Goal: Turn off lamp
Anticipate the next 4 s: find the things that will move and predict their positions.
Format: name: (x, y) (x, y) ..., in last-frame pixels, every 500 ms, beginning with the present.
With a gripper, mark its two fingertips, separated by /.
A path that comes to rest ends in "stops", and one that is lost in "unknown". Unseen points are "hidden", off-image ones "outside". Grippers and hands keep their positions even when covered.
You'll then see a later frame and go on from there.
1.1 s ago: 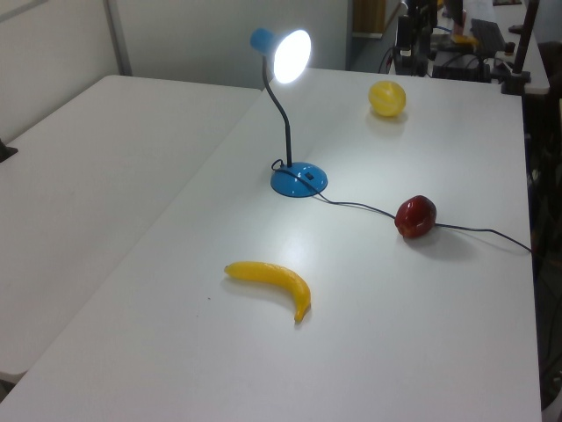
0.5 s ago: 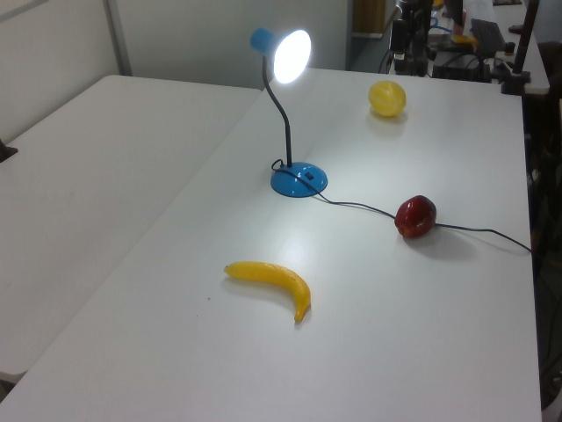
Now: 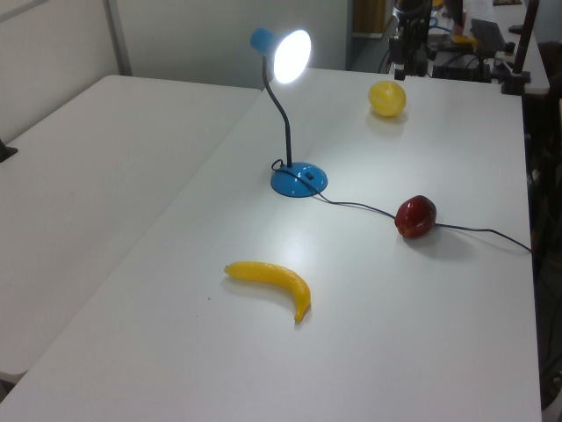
robot gripper: (397, 79)/(402, 80) (369, 106)/(374, 107) (330, 142)/(334, 144) (315, 167)/(320, 169) (307, 176)/(311, 178) (308, 177)/(311, 178) (311, 178)/(315, 179) (334, 168)/(339, 169) (364, 127)/(368, 127)

